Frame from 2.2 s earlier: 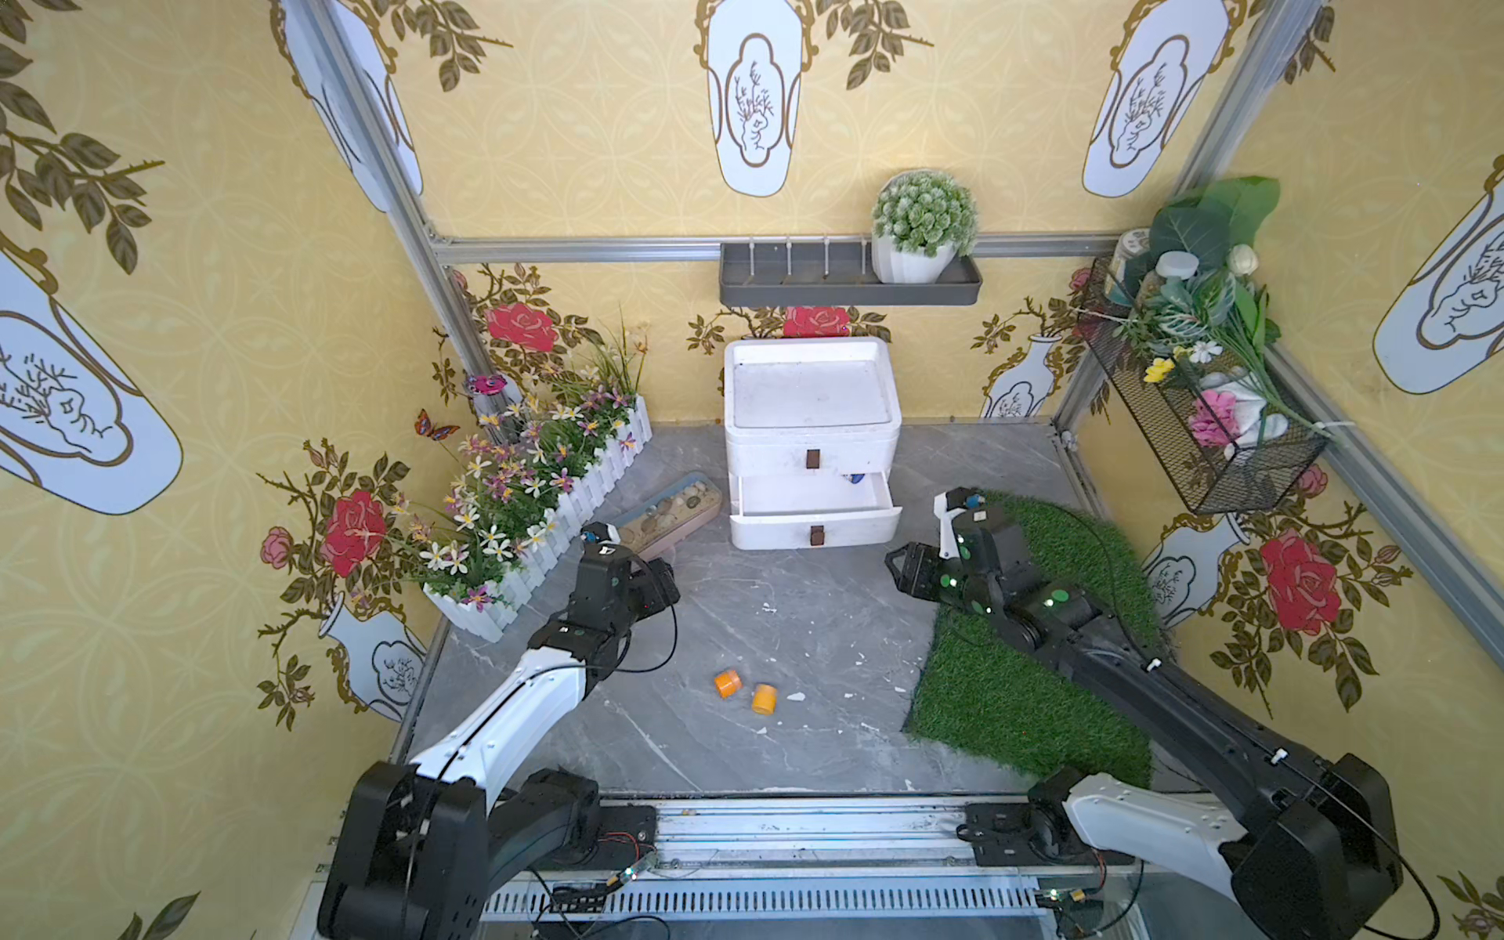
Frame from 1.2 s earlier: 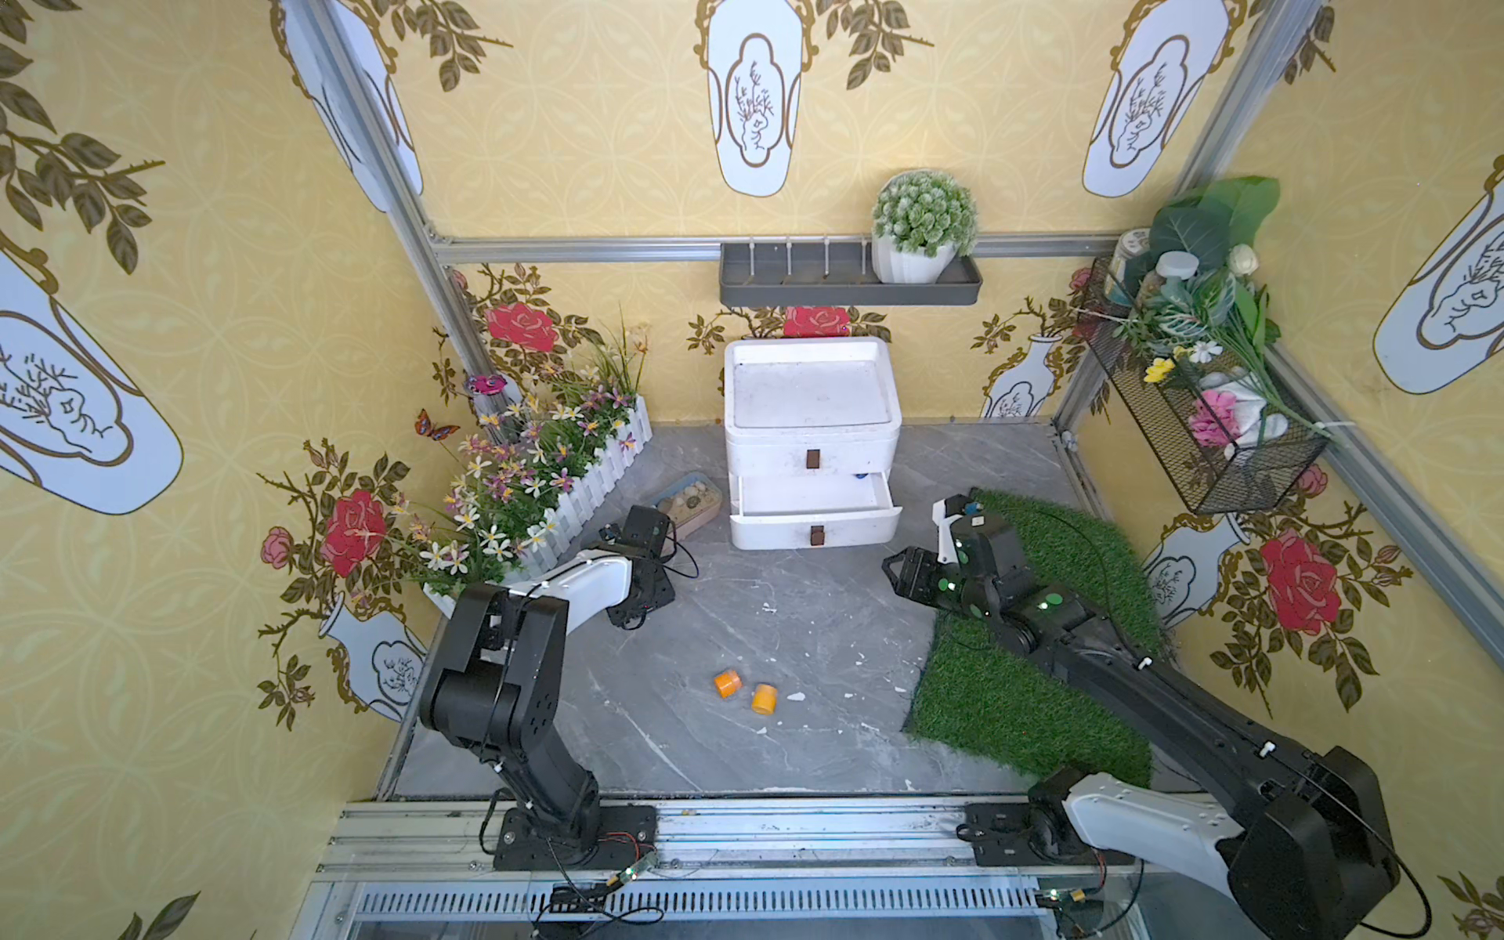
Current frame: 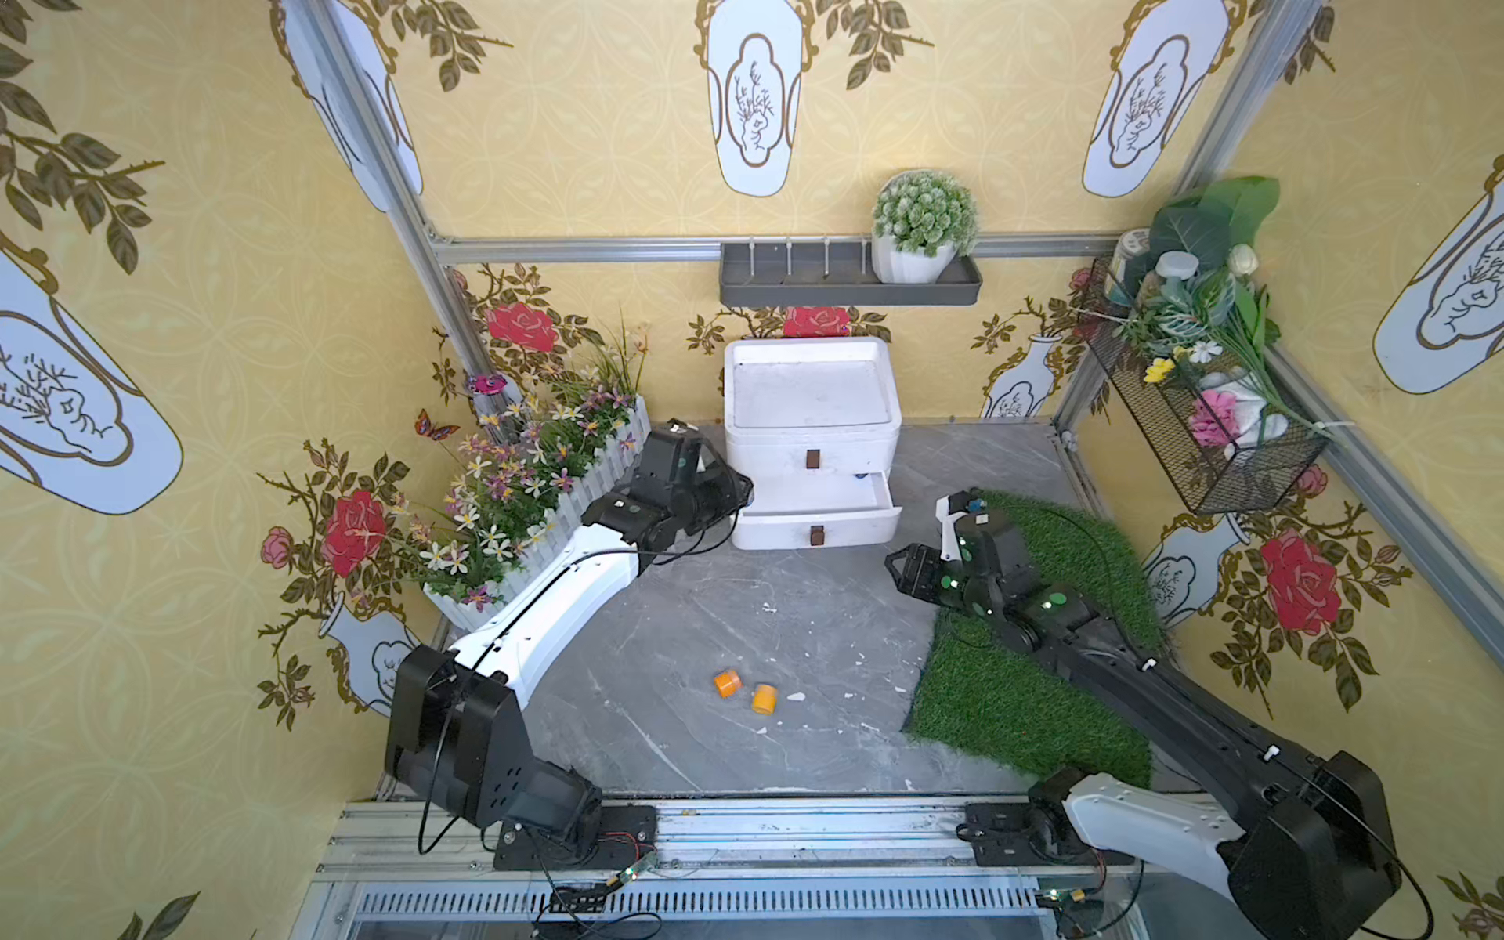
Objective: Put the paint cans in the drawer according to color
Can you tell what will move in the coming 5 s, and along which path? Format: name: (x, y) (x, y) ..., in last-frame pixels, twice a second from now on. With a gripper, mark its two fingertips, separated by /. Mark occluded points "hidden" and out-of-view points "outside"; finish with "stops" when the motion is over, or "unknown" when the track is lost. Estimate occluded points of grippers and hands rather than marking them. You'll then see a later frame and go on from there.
white drawer with brown tab: (813, 503) (813, 503) (813, 503) (813, 503) (812, 495) (814, 471) (815, 461) stops
robot's left gripper: (736, 493)/(751, 483) (765, 476)/(782, 469) (752, 480)/(780, 470) (712, 493)/(769, 483) (659, 555)/(713, 544) (651, 554)/(705, 541) (652, 555)/(706, 542) (656, 557)/(710, 546) (653, 557)/(707, 545) (675, 498)/(723, 484) (685, 508)/(729, 492)
robot's right gripper: (887, 560)/(913, 568) (891, 561)/(918, 569) (890, 561)/(917, 569) (837, 571)/(859, 577) (823, 531)/(829, 533) (824, 492)/(831, 495) (825, 499)/(832, 503) (825, 506)/(829, 509) (826, 501)/(834, 509) (842, 537)/(860, 552) (817, 513)/(843, 524)

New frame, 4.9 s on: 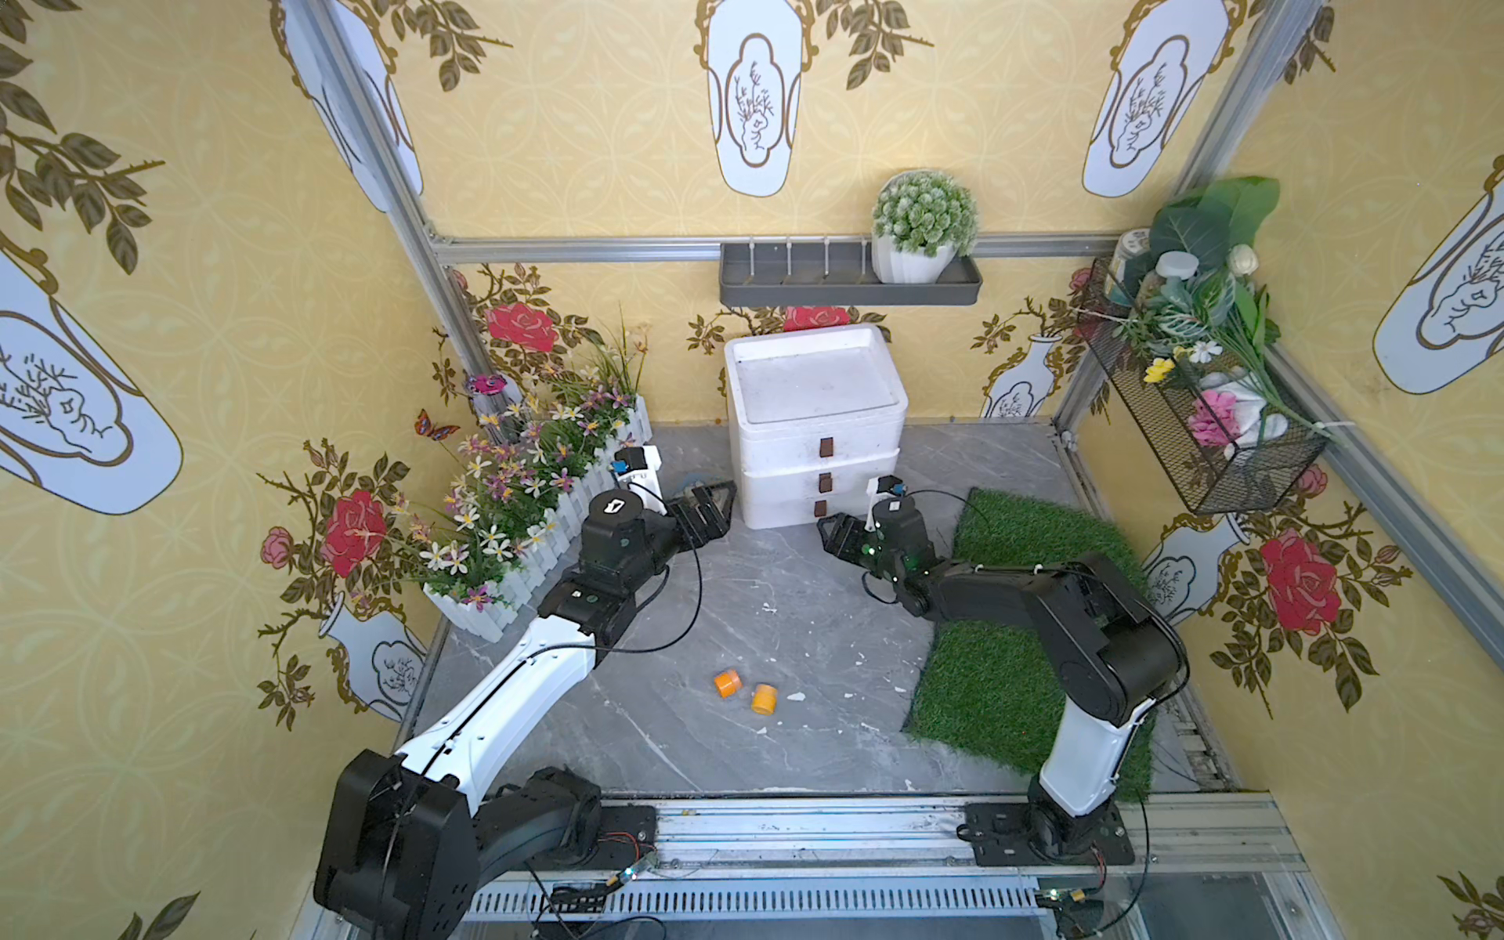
robot's right gripper: (820, 522)/(846, 532) (814, 507)/(838, 521) (808, 511)/(825, 521) (820, 517)/(832, 531) (817, 500)/(825, 518) (819, 497)/(823, 508) (827, 501)/(828, 502) (832, 506)/(835, 518) (823, 508)/(825, 527) (828, 494)/(826, 514) (824, 486)/(822, 503)

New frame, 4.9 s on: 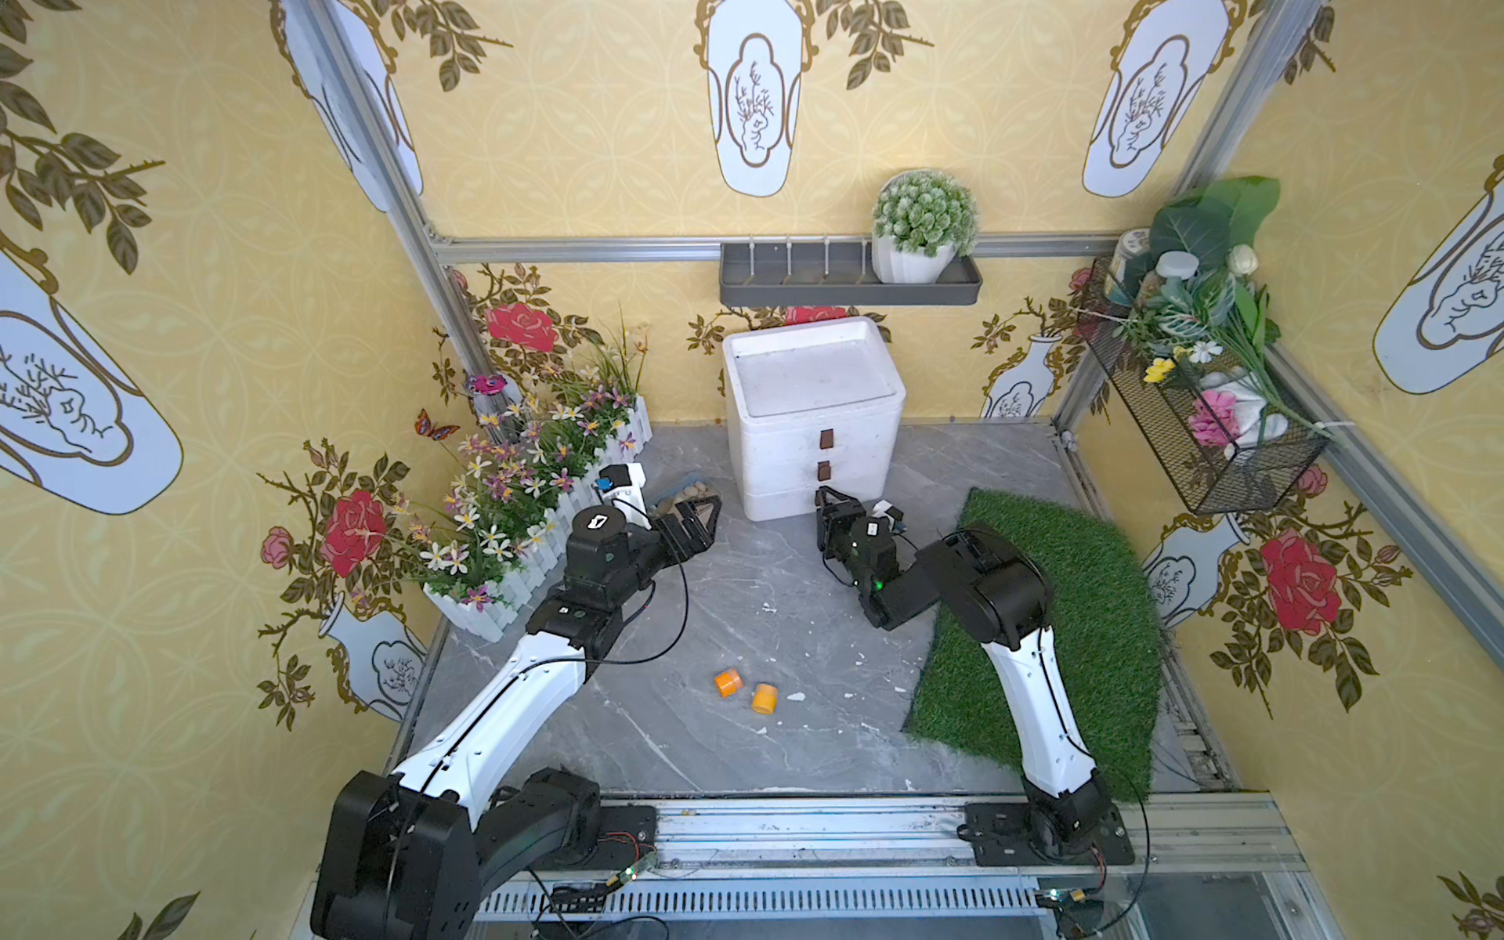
orange paint can: (764, 698) (764, 698) (764, 698) (764, 698) (764, 698) (764, 698) (764, 698) hidden hidden hidden (815, 585)
white drawer with brown tab: (813, 468) (813, 468) (817, 480) (826, 504) stops
robot's left gripper: (677, 517)/(719, 500) (677, 519)/(719, 502) (677, 519)/(718, 503) (679, 519)/(720, 502) (685, 507)/(726, 490) (695, 534)/(739, 527) (676, 617)/(730, 613) (638, 621)/(693, 604) (618, 615)/(673, 592) (619, 616)/(674, 594) (647, 629)/(693, 604)
robot's right gripper: (825, 486)/(822, 506) (824, 489)/(824, 492) (831, 500)/(831, 501) (839, 531)/(838, 531) (847, 538)/(844, 565) (838, 518)/(864, 545) (797, 696)/(823, 639) (748, 732)/(760, 673) (753, 716)/(763, 683) (758, 710)/(764, 689) (793, 624)/(806, 608)

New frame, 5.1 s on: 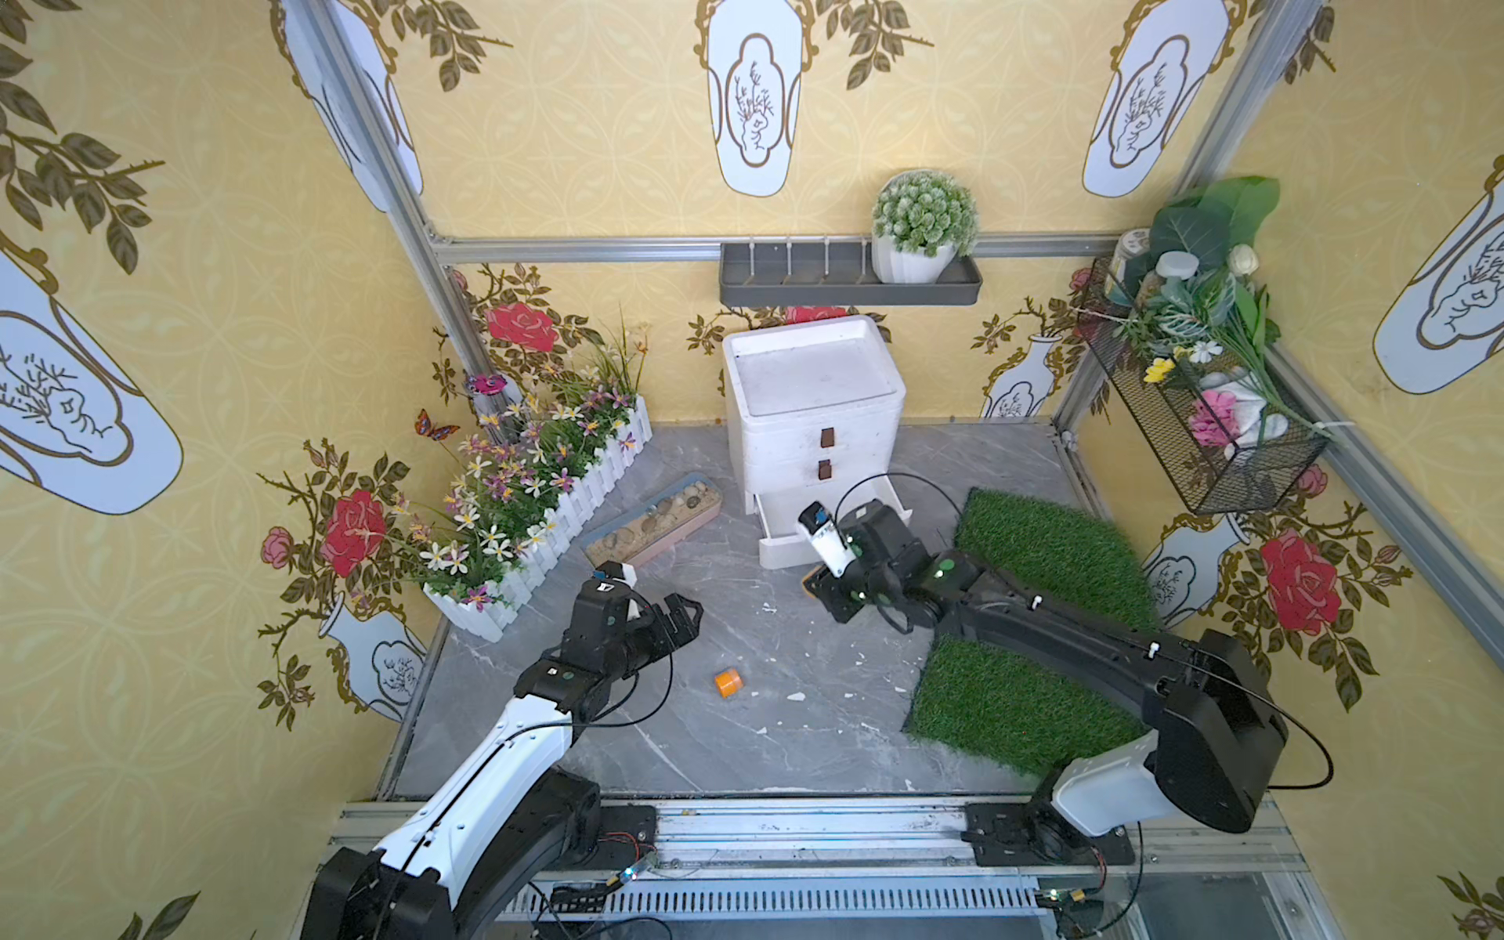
orange paint can: (815, 585) hidden (831, 482) (819, 484) (829, 484) (821, 482) (827, 482) hidden (823, 482) (823, 484) hidden
orange paint can: (726, 681) (726, 681) (726, 681) (726, 682) (726, 687) (721, 691) hidden hidden (818, 523) (825, 526) hidden
white drawer with brown tab: (830, 515) (830, 515) (830, 515) (830, 515) (830, 515) (830, 515) (830, 515) (830, 515) (830, 515) (827, 508) (819, 484)
robot's left gripper: (657, 634)/(701, 608) (677, 634)/(720, 609) (701, 658)/(752, 642) (726, 654)/(771, 666) (717, 672)/(750, 690) (721, 676)/(740, 686) (772, 545)/(793, 551) (791, 478)/(824, 489) (724, 507)/(778, 515) (649, 584)/(706, 572) (641, 586)/(697, 571)
robot's right gripper: (806, 586)/(821, 572) (804, 510)/(835, 498) (839, 535)/(881, 529) (870, 585)/(902, 592) (900, 572)/(931, 583) (900, 570)/(931, 582) (904, 575)/(934, 588) (904, 585)/(933, 600) (846, 568)/(850, 571) (829, 535)/(831, 538) (816, 505)/(819, 510)

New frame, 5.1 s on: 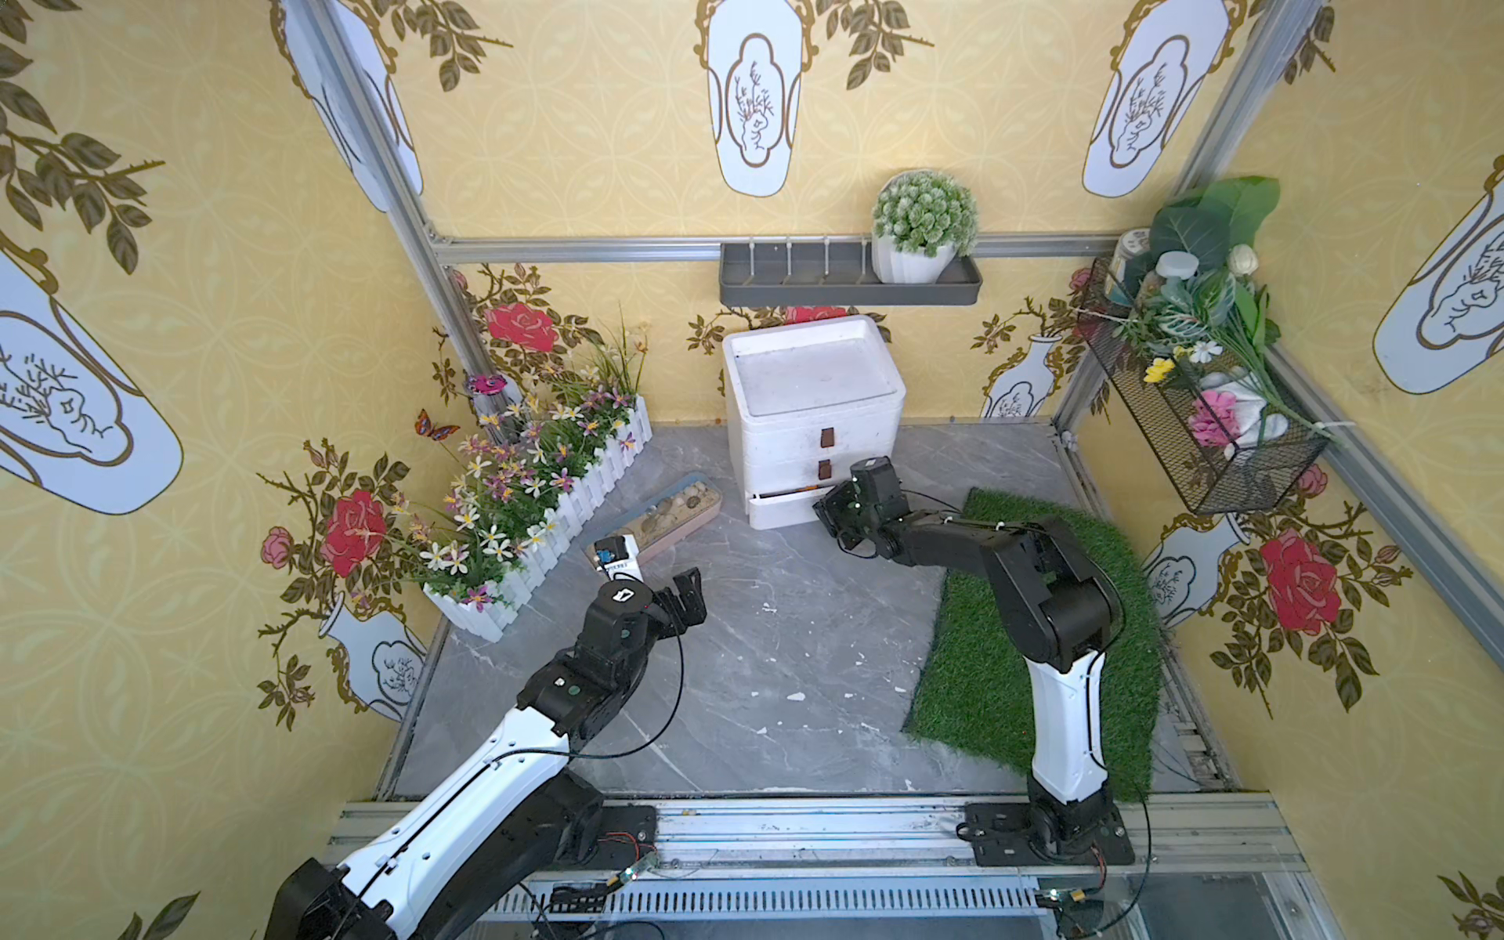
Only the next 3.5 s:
robot's left gripper: (641, 586)/(697, 572) (642, 585)/(699, 572) (627, 586)/(686, 575) (571, 578)/(634, 566) (552, 582)/(614, 574) stops
robot's right gripper: (815, 504)/(818, 509) (811, 493)/(814, 500) (868, 505)/(889, 521) (1015, 574)/(1072, 604) (987, 565)/(1045, 580) (1003, 570)/(1062, 589) (1004, 561)/(1063, 581) (994, 568)/(1054, 586)

